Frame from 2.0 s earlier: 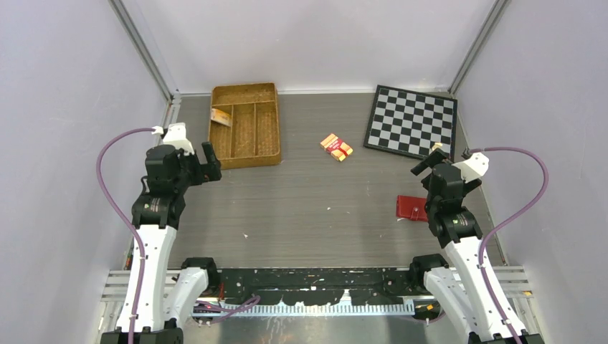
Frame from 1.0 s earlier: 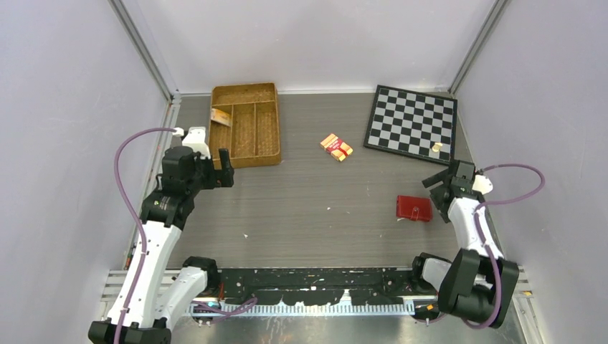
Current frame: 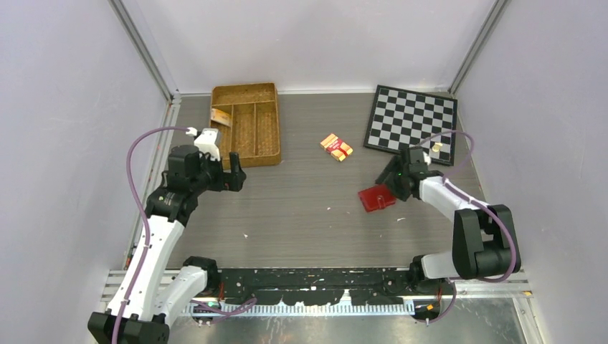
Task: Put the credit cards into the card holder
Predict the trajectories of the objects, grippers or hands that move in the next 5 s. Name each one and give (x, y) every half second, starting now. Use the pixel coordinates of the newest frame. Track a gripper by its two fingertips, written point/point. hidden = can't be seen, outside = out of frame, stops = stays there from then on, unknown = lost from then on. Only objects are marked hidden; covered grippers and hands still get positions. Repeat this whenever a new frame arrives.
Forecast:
red card holder: (377, 198) (337, 208) (336, 208) (333, 207) (329, 206) (329, 200) (324, 190) (318, 197) (316, 197) (315, 194) (313, 192)
robot's left gripper: (217, 172)/(245, 175) (241, 177)/(264, 180) (296, 193)/(314, 194) (309, 197)/(322, 197) (319, 203)/(326, 203) (324, 202)/(325, 202) (318, 180)/(319, 181) (314, 193)/(314, 194) (312, 194)/(317, 198) (313, 196)/(313, 196) (308, 191)/(308, 191)
robot's right gripper: (376, 182)/(390, 193) (334, 190)/(351, 195) (341, 204)/(358, 212) (336, 201)/(347, 208) (333, 198)/(342, 204) (338, 193)/(352, 202) (347, 171)/(354, 178) (329, 185)/(331, 186) (328, 183)/(328, 183) (328, 181)/(328, 181) (332, 179)/(339, 177)

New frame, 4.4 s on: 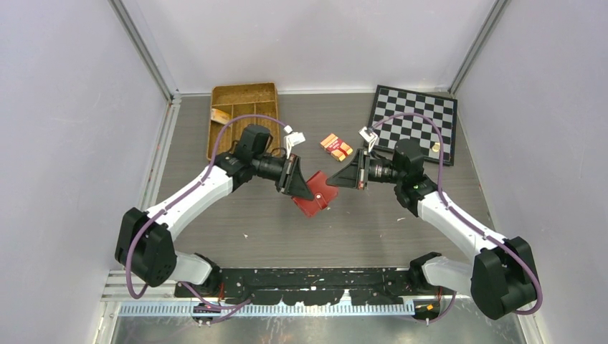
red card holder: (315, 194) (313, 193) (310, 191) (310, 191) (310, 192) (309, 193) (307, 196) (306, 198) (304, 198) (305, 194) (301, 185)
robot's left gripper: (312, 196)/(313, 196) (308, 190)/(309, 191) (308, 194)/(309, 194) (309, 193)/(310, 193) (310, 195)/(311, 195) (310, 196)/(310, 196) (308, 199)/(309, 199) (306, 200)/(307, 200) (305, 200)/(306, 201) (306, 197)/(307, 197) (298, 185)/(299, 185)
robot's right gripper: (328, 181)/(328, 181) (332, 178)/(339, 176) (314, 197)/(317, 196) (316, 197)/(319, 194) (317, 194)/(321, 191) (316, 195)/(320, 192) (312, 200)/(315, 197) (311, 201)/(312, 200) (309, 203)/(310, 202) (306, 210)/(306, 209) (308, 192)/(319, 189)

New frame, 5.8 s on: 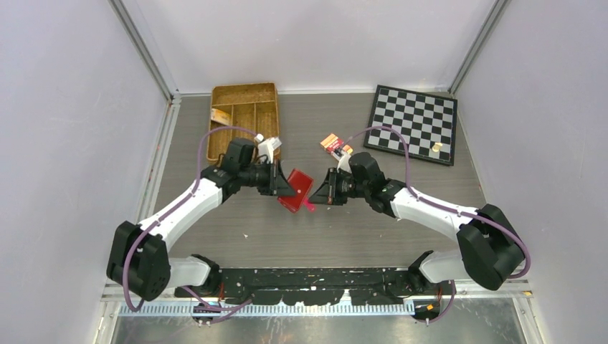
red card holder: (295, 190) (294, 215) (293, 224) (295, 225) (295, 225) (294, 225) (293, 223) (294, 222) (295, 221) stops
robot's left gripper: (294, 193)/(295, 193) (285, 216)/(295, 216) (283, 218)/(293, 218) (281, 218)/(290, 218) (279, 221)/(289, 221) (278, 222)/(290, 222) (280, 224)/(295, 226) (282, 219)/(299, 222) (286, 218)/(303, 222) (284, 216)/(300, 223) (282, 213)/(296, 219)
robot's right gripper: (310, 201)/(310, 201) (317, 212)/(317, 212) (313, 221)/(324, 222) (304, 223)/(318, 223) (298, 227)/(312, 226) (302, 228)/(307, 228) (305, 225)/(306, 225) stops

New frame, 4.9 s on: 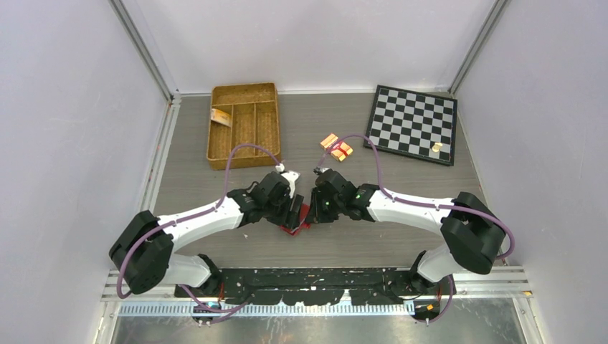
red card holder: (295, 219) (297, 216) (297, 213) (302, 213) (310, 212) (315, 212) (320, 213) (321, 213) (322, 213) (320, 212) (311, 209)
robot's left gripper: (283, 216)/(298, 222) (276, 207)/(292, 213) (269, 195)/(285, 202) (269, 199)/(283, 205) (273, 204)/(288, 210) (278, 201)/(294, 206) (294, 200)/(311, 205) (300, 199)/(321, 205) (300, 200)/(317, 205) (287, 201)/(303, 205) (285, 203)/(302, 207)
robot's right gripper: (307, 221)/(308, 221) (307, 220)/(308, 220) (312, 222)/(313, 222) (329, 216)/(330, 216) (332, 213)/(346, 213) (327, 212)/(335, 213) (321, 213)/(329, 214) (318, 212)/(327, 213) (317, 211)/(326, 213) (314, 211)/(323, 213) (304, 204)/(310, 207)

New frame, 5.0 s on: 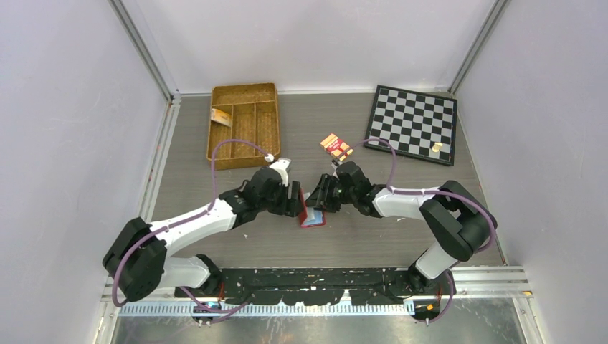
robot's left gripper: (285, 203)/(302, 207) (280, 206)/(298, 207) (276, 211)/(293, 209) (278, 219)/(287, 217) (282, 219)/(283, 219) (282, 219)/(282, 219) (282, 220)/(282, 219) (282, 220)/(282, 220) (285, 218)/(286, 218) (291, 214)/(291, 214) (282, 211)/(291, 210)
robot's right gripper: (304, 204)/(310, 207) (295, 203)/(300, 205) (284, 206)/(288, 208) (285, 208)/(290, 210) (291, 206)/(300, 208) (306, 209)/(316, 211) (309, 210)/(320, 211) (306, 210)/(316, 212) (296, 211)/(304, 213) (287, 205)/(296, 208) (296, 199)/(307, 201)

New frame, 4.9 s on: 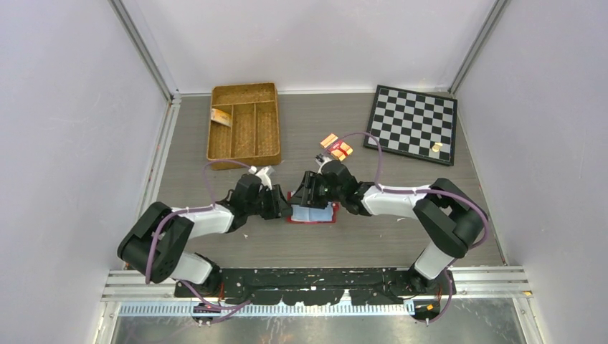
robot's left gripper: (287, 211)/(294, 210) (263, 206)/(280, 203) (234, 151)/(259, 146) (203, 128)/(226, 120) (203, 115)/(223, 109) (208, 126)/(226, 121) (200, 127)/(217, 121) (200, 127)/(215, 121) (196, 125)/(210, 119) (193, 122)/(206, 116) (194, 121)/(209, 113)
robot's right gripper: (290, 201)/(300, 203) (317, 187)/(330, 189) (335, 170)/(352, 172) (339, 166)/(357, 167) (337, 168)/(355, 170) (336, 165)/(354, 169) (335, 164)/(353, 168) (334, 164)/(351, 169) stops

